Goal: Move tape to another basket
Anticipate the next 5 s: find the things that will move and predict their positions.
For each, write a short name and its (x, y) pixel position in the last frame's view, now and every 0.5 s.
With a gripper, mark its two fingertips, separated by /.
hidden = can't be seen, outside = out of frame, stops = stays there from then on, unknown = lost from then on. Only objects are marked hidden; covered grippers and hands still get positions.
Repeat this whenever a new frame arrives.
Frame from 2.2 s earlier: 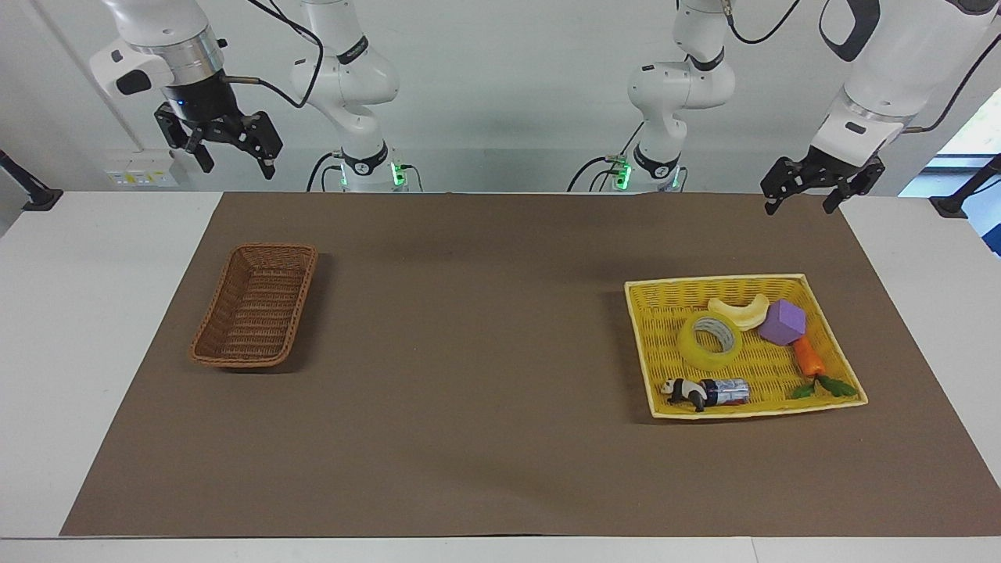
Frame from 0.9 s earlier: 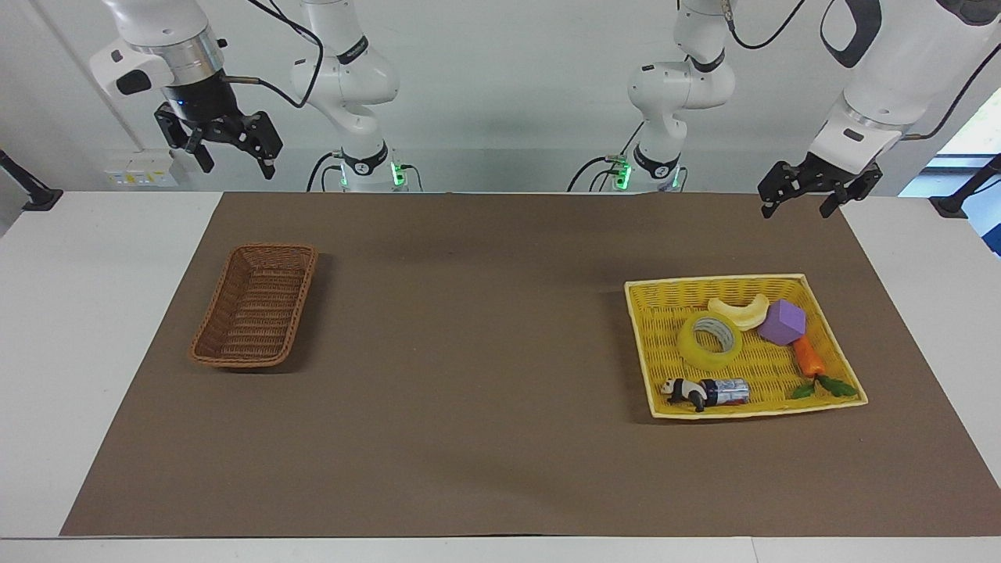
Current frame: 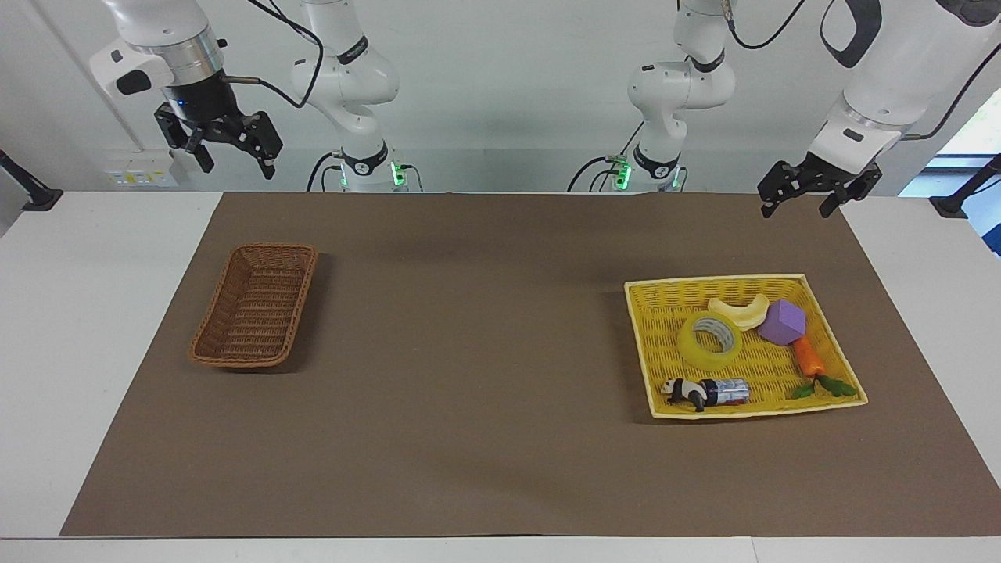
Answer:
robot's left gripper: (769, 214)/(822, 213) (779, 214)/(832, 213) (785, 239)/(836, 237) (765, 280)/(812, 278) (725, 313)/(769, 315) (714, 323)/(744, 325) (713, 324)/(738, 326) (713, 324)/(736, 325) (715, 327)/(736, 324) (716, 332)/(732, 324) (714, 329)/(727, 322)

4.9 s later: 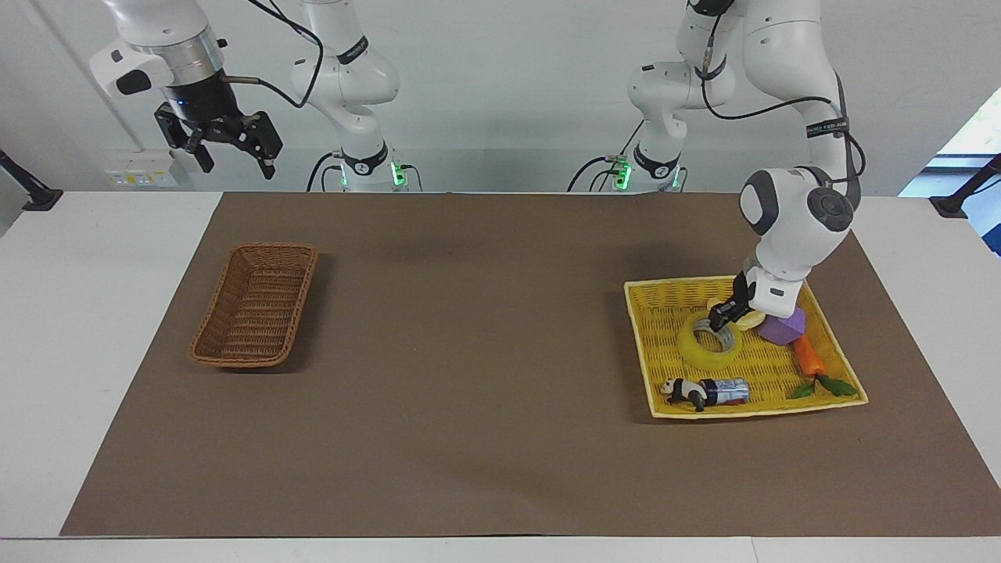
robot's left gripper: (713, 330)/(728, 322) (713, 327)/(723, 322) (711, 327)/(723, 322) (711, 329)/(718, 325) (717, 324)/(725, 321) (735, 318)/(743, 315) (725, 314)/(734, 312) (708, 324)/(722, 322) (711, 324)/(720, 323) (709, 326)/(720, 325) (703, 332)/(717, 329)
robot's right gripper: (212, 169)/(269, 175) (212, 169)/(269, 175) (212, 169)/(269, 175) (212, 169)/(269, 175) (211, 169)/(269, 175) (202, 166)/(259, 172) (227, 190)/(283, 193) (233, 193)/(289, 196) stops

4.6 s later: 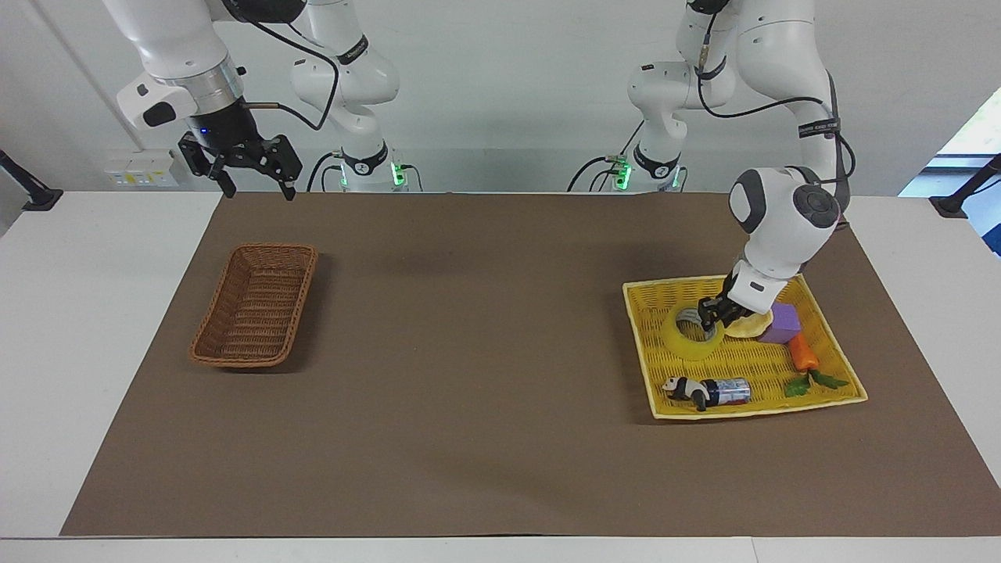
yellow tape roll: (693, 332) (702, 328) (712, 324) (742, 291) (691, 264) (576, 229) (529, 206) (521, 200) stops
robot's left gripper: (704, 329)/(721, 327) (706, 332)/(714, 330) (729, 322)/(738, 320) (763, 278)/(773, 277) (692, 262)/(702, 261) (589, 230)/(599, 230) (540, 210)/(550, 211) (536, 205)/(545, 206) stops
robot's right gripper: (234, 194)/(290, 197) (234, 194)/(290, 197) (236, 194)/(291, 197) (284, 211)/(336, 206) (384, 237)/(432, 234) (444, 231)/(486, 226) (457, 229)/(497, 224) (453, 220)/(493, 209) (468, 203)/(508, 187) (474, 200)/(515, 183) (485, 196)/(509, 186)

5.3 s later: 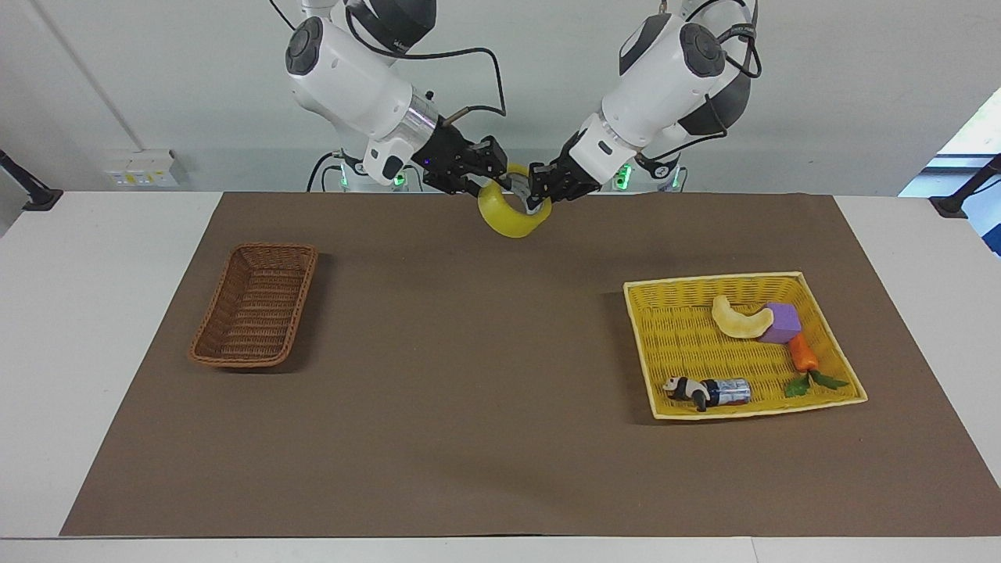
yellow tape roll: (515, 200) (504, 210) (418, 241) (282, 284) (252, 290) (256, 292) (258, 292) (253, 295) stops
robot's left gripper: (530, 205)/(543, 206) (523, 198)/(564, 203) (585, 231)/(624, 230) (669, 254)/(711, 251) (737, 240)/(785, 241) (760, 222)/(810, 223) stops
robot's right gripper: (484, 196)/(508, 187) (474, 204)/(499, 196) (408, 233)/(432, 229) (252, 274)/(270, 274) (230, 278)/(246, 276) (236, 284)/(252, 282) (238, 285)/(255, 283) (213, 291)/(245, 286) (188, 287)/(232, 283) (253, 238)/(303, 244) (246, 172)/(300, 180)

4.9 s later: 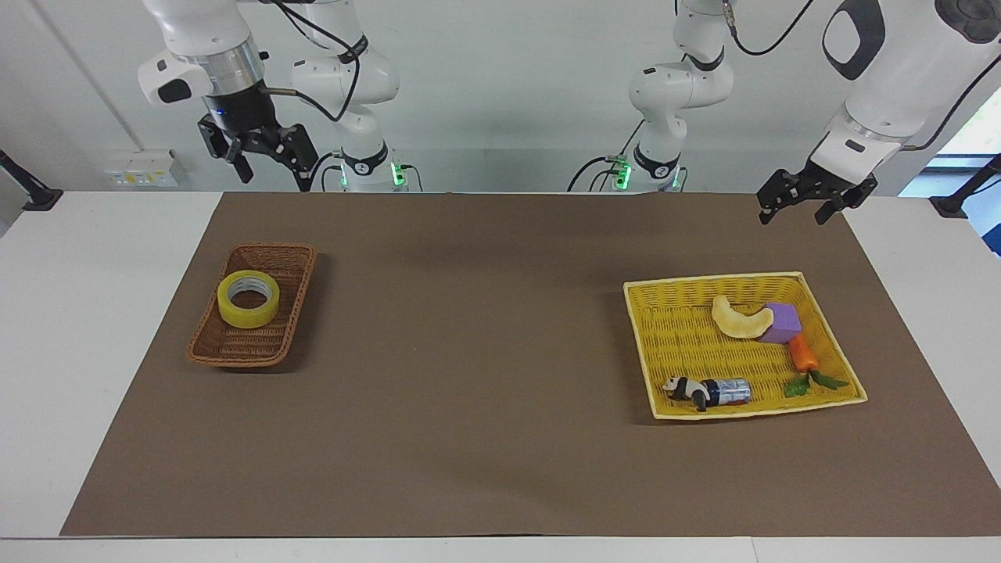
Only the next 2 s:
robot's right gripper: (250, 178)/(304, 186) (231, 168)/(285, 176) (222, 163)/(278, 168) stops

